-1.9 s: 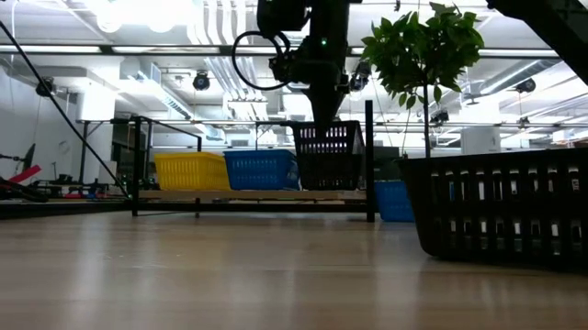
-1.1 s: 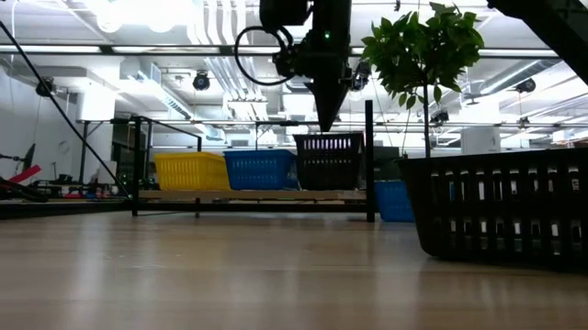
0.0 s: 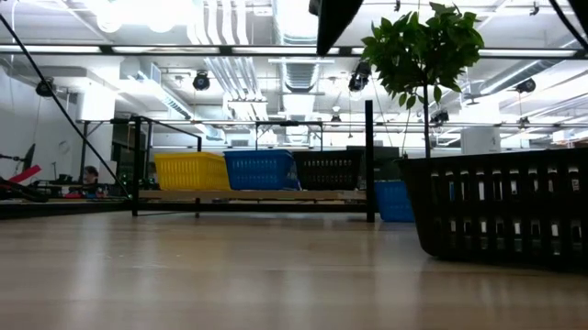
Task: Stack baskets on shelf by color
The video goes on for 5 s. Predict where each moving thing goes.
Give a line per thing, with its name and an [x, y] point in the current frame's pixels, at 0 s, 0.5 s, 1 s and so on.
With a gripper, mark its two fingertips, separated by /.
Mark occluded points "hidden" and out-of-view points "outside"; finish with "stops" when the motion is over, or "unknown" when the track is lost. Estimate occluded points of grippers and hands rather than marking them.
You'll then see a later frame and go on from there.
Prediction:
black plastic basket: [328, 169] [328, 169] [328, 169] [328, 169] [328, 169] [327, 169] [322, 168] [318, 167] [312, 166] stops
blue plastic basket: [410, 201] [410, 201] [410, 201] [410, 201] [410, 201] [409, 200] [404, 196] [399, 192] [393, 191] [389, 197] [390, 202]
wooden shelf with black metal frame: [253, 176] [253, 176] [253, 176] [253, 176] [253, 176] [252, 176] [250, 176] [248, 176] [244, 176] stops
yellow plastic basket: [192, 171] [192, 171] [192, 171] [192, 171] [192, 171] [191, 171] [188, 171] [185, 171] [180, 171] stops
blue plastic basket: [260, 170] [260, 170] [260, 170] [260, 170] [260, 170] [259, 170] [255, 170] [251, 170] [245, 170] [240, 170] [240, 170]
black plastic basket: [329, 171] [329, 171] [329, 171] [329, 171] [329, 171] [328, 171] [323, 171] [318, 171] [312, 171] stops
robot's right gripper: [321, 63]/[321, 63] [357, 38]/[357, 38] [407, 87]/[407, 87] [429, 155]/[426, 153] [433, 183]/[430, 176] [433, 197]/[431, 190] [427, 193]/[427, 191] [428, 182]/[428, 182] [410, 160]/[410, 160] [394, 143]/[393, 149] [424, 72]/[418, 79]

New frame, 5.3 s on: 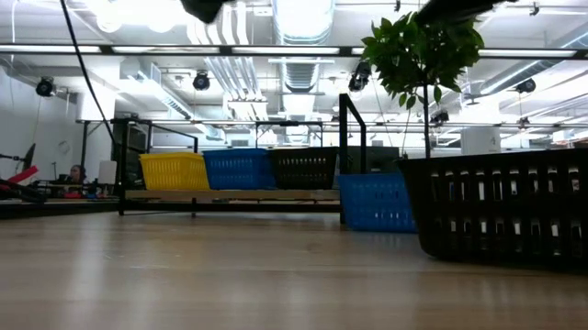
blue plastic basket: [390, 202] [390, 202] [390, 202] [390, 202] [390, 202] [390, 202] [390, 202] [390, 202] [389, 185] [391, 113] [382, 16]
robot's left gripper: outside [334, 45]/[332, 41] [358, 62]/[359, 58] [392, 78]/[395, 75] [398, 135]/[401, 136] [385, 151]/[390, 156] [385, 186]/[391, 197] [389, 190]/[394, 200] [391, 191]/[392, 192] [397, 98]/[397, 98] outside
robot's right gripper: [421, 26]/[416, 29] [420, 1]/[415, 4] [408, 37]/[407, 38] [428, 25]/[426, 26] [428, 30]/[426, 32] [427, 31]/[425, 32] [427, 33]/[425, 34] stops

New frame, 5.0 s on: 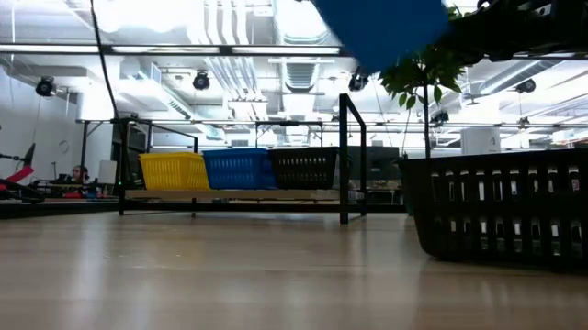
blue plastic basket: [382, 16] [279, 50] [264, 112] [254, 129] [251, 134] [250, 134] [249, 135] [248, 136] [247, 138] [240, 151] [237, 162]
robot's left gripper: outside [271, 34]/[271, 34] [256, 105]/[256, 105] [247, 122]/[247, 122] [242, 127]/[242, 127] [243, 127]/[243, 127] [242, 127]/[242, 127] [238, 130]/[238, 130] [239, 129]/[239, 129] [242, 128]/[238, 129] [247, 114]/[242, 113]

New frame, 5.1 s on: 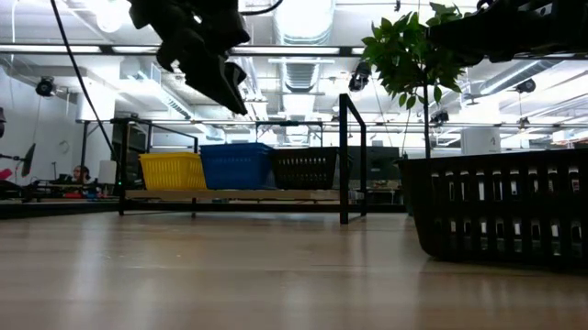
yellow plastic basket: hidden hidden hidden hidden hidden hidden hidden hidden hidden [5, 151] [99, 57]
robot's left gripper: [246, 114]/[241, 112] [214, 159]/[210, 161] [216, 155]/[212, 158] [202, 87]/[198, 80] outside outside outside outside outside outside [3, 5]/[3, 5]

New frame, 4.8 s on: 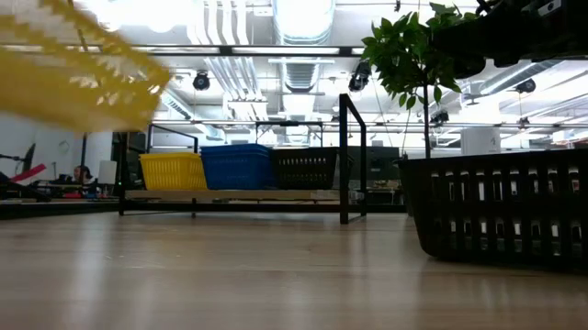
yellow plastic basket: [64, 66] [168, 38] [184, 81] [187, 107] [188, 129] [185, 139] [184, 143] [175, 154] [171, 163] stops
robot's left gripper: outside [125, 22]/[125, 22] [158, 75]/[158, 75] [170, 98]/[170, 98] [167, 128]/[167, 128] [163, 138]/[163, 138] [164, 139]/[164, 139] [160, 148]/[159, 148] [160, 141]/[152, 142] [145, 144]/[143, 144] [149, 158]/[149, 158]

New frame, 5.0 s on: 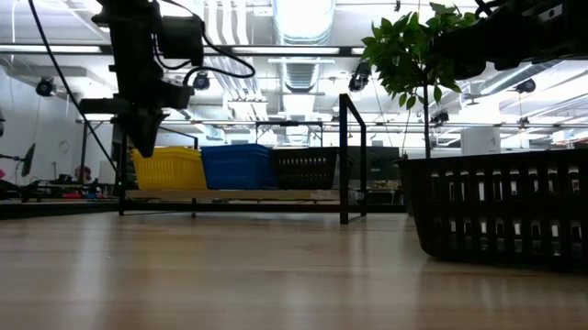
black plastic basket: [510, 209] [510, 209] [510, 209] [510, 209] [510, 209] [510, 209] [510, 209] [507, 203] [477, 167] [396, 97] [278, 32]
robot's left gripper: [149, 158]/[149, 158] [155, 156]/[155, 156] [171, 144]/[170, 144] [247, 52]/[247, 52] [253, 39]/[253, 39] [244, 22]/[244, 22] [244, 21]/[244, 21] [243, 18]/[243, 18] outside [191, 17]/[191, 17] [179, 10]/[179, 10]
robot's right gripper: [431, 47]/[429, 49] [431, 47]/[429, 49] [437, 42]/[434, 44] [469, 9]/[464, 12] [454, 2]/[448, 6] [579, 40]/[566, 46] outside outside outside [459, 71]/[459, 71] outside

